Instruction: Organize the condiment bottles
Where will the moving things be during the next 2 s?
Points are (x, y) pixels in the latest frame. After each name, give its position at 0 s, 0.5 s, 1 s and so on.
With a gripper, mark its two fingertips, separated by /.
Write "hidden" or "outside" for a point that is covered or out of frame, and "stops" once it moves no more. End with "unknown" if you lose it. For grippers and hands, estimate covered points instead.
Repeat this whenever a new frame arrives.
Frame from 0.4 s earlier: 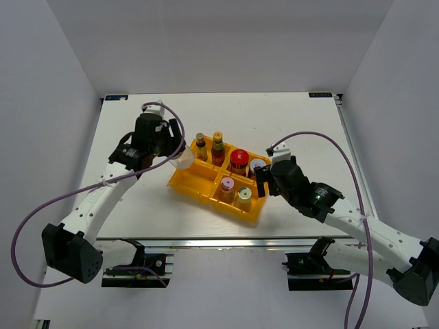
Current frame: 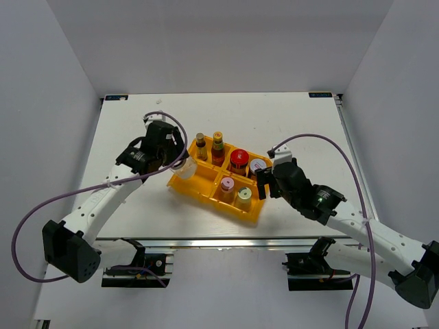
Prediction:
clear glass shaker jar: (184, 166) (192, 175) (198, 181) stops
robot's left gripper: (168, 157)/(186, 151) (177, 167)/(196, 161) (185, 173)/(203, 167) (184, 174)/(206, 168) (174, 160)/(197, 153)
robot's right gripper: (258, 184)/(279, 177) (259, 185)/(281, 177) (260, 185)/(282, 178) (260, 185)/(282, 178) (265, 180)/(289, 175)

